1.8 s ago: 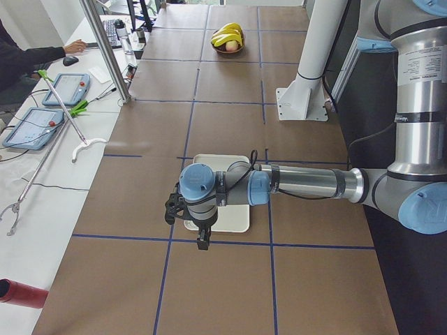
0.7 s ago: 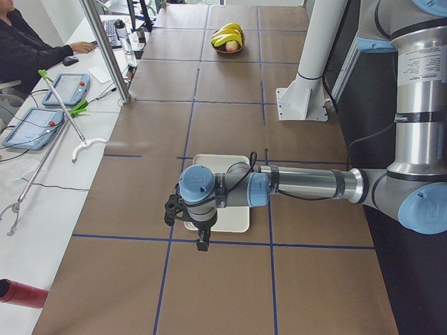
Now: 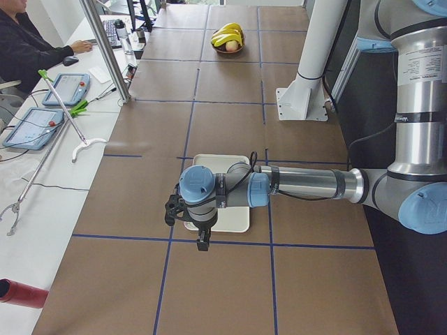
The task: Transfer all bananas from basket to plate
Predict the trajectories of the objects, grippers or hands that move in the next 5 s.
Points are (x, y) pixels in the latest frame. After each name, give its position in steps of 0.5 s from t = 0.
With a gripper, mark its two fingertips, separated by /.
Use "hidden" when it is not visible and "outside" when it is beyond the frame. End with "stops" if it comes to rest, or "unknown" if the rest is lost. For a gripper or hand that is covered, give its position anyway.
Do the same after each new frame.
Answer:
yellow banana: (228, 28) (228, 28) (228, 28) (228, 28) (228, 28) (228, 28) (227, 26) (226, 24) (224, 21) (214, 18) (201, 15)
robot's left gripper: (206, 244)/(210, 219) (201, 240)/(205, 214) (198, 236)/(201, 210) (197, 234)/(201, 209) (198, 234)/(201, 209) (198, 235)/(202, 209) (198, 235)/(202, 210) (198, 235)/(201, 209) (197, 234)/(201, 208) (194, 225)/(198, 200) (184, 182)/(186, 160)
robot's right gripper: outside outside (221, 1)/outside (220, 5)/(220, 1) (226, 14)/(226, 8) (234, 25)/(232, 20) (236, 29)/(234, 23) (235, 29)/(234, 25) (232, 24)/(232, 21) (224, 6)/(223, 4) (209, 10)/(210, 9)

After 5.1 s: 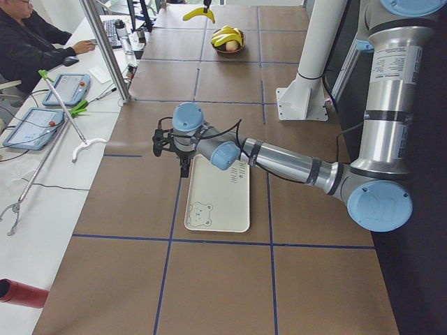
yellow banana: (199, 14) (205, 34) (212, 53) (218, 65) (223, 66) (224, 67) (224, 67) (224, 68) (219, 104) (215, 143) (213, 176)
robot's left gripper: (184, 174)/(186, 152) (189, 134)/(187, 115) (203, 93)/(196, 75) (212, 78)/(205, 61) (214, 76)/(207, 60) (217, 75)/(211, 60) (217, 74)/(213, 63) (215, 73)/(213, 67) (208, 78)/(206, 71) (197, 122)/(195, 116) (208, 190)/(207, 183)
robot's right gripper: (207, 14)/(208, 13) (208, 40)/(210, 40) (221, 58)/(222, 60) (228, 65)/(228, 66) (232, 68)/(232, 69) (232, 68)/(233, 70) (232, 67)/(233, 69) (232, 66)/(233, 68) (233, 59)/(234, 63) (229, 49)/(231, 52) (221, 45)/(224, 46)

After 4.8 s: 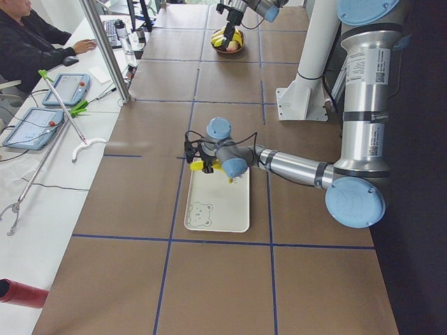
yellow banana: (212, 167) (215, 190) (217, 205) stops
robot's left gripper: (204, 170)/(203, 164) (209, 205)/(208, 199) (208, 209)/(206, 199) (207, 201)/(204, 183) (205, 189)/(203, 171) (204, 186)/(201, 168) (203, 184)/(200, 166) (202, 181)/(199, 164) stops
robot's right gripper: (223, 46)/(226, 48) (219, 46)/(222, 46) (219, 45)/(221, 45) (219, 38)/(221, 36) (230, 33)/(229, 28) (234, 35)/(232, 30) (237, 40)/(235, 34) (237, 41)/(235, 36) (237, 41)/(235, 37) (237, 41)/(235, 37) (236, 38)/(235, 36)

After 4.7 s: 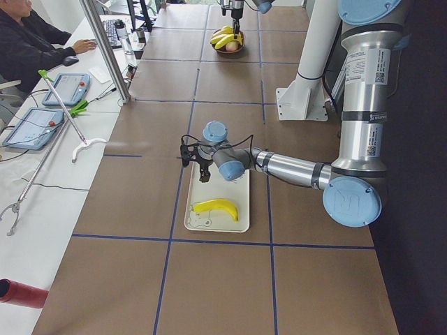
yellow banana: (229, 40) (225, 38) (220, 37) (217, 38) (221, 50) (225, 60) (227, 62) (230, 63) (230, 64) (225, 73) (218, 84)
robot's left gripper: (201, 180)/(198, 162) (201, 180)/(198, 162) (200, 174)/(197, 156) (196, 137)/(190, 120) (210, 91)/(202, 74) (221, 76)/(214, 60) (219, 72)/(212, 57) (222, 68)/(216, 52) (222, 66)/(219, 58) (221, 66)/(219, 60) (211, 74)/(209, 69)
robot's right gripper: (236, 40)/(235, 37) (235, 37)/(235, 35) (233, 33)/(232, 32) (224, 38)/(224, 38) (228, 50)/(228, 51) (234, 57)/(234, 59) (237, 60)/(236, 62) (238, 62)/(238, 63) (238, 62)/(238, 63) (238, 60)/(237, 62) (238, 55)/(238, 59)

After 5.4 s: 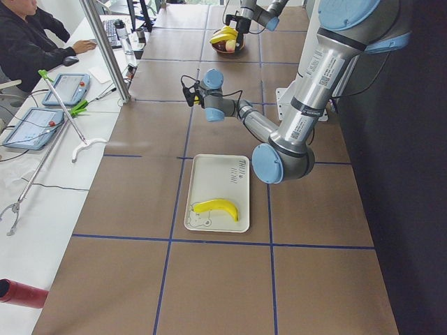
yellow banana: (212, 100) (213, 138) (215, 176) (215, 187) (214, 189) stops
robot's left gripper: (200, 104)/(198, 98) (200, 152)/(198, 146) (205, 186)/(204, 179) (206, 190)/(204, 176) (208, 181)/(206, 163) (209, 175)/(206, 157) (208, 174)/(205, 156) stops
robot's right gripper: (236, 52)/(236, 55) (226, 42)/(228, 43) (225, 37)/(225, 35) (226, 36)/(226, 34) (230, 36)/(231, 32) (231, 34)/(232, 29) (234, 32)/(234, 27) (234, 35)/(234, 29) (234, 35)/(234, 31) (233, 34)/(233, 31) (230, 27)/(230, 25)

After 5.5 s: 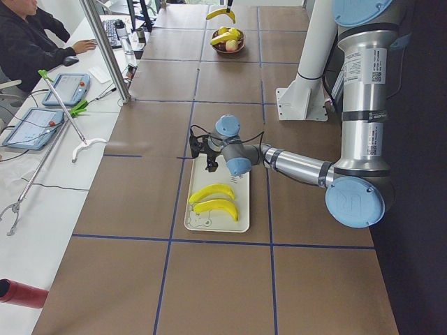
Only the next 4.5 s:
yellow banana: (221, 13) (216, 28) (212, 42) (217, 55) (219, 60) (218, 61) (218, 62) (216, 63) (213, 76) (211, 110)
robot's left gripper: (207, 168)/(203, 150) (205, 143)/(200, 125) (207, 102)/(200, 85) (215, 81)/(209, 65) (215, 73)/(208, 57) (212, 69)/(206, 53) (216, 67)/(211, 55) (213, 63)/(211, 58) (207, 74)/(205, 69) (204, 112)/(203, 107)
robot's right gripper: (229, 14)/(228, 13) (217, 19)/(217, 20) (216, 40)/(217, 41) (224, 57)/(224, 58) (227, 62)/(227, 63) (227, 62)/(227, 63) (228, 61)/(228, 62) (229, 58)/(229, 60) (230, 52)/(230, 55) (224, 42)/(225, 42)

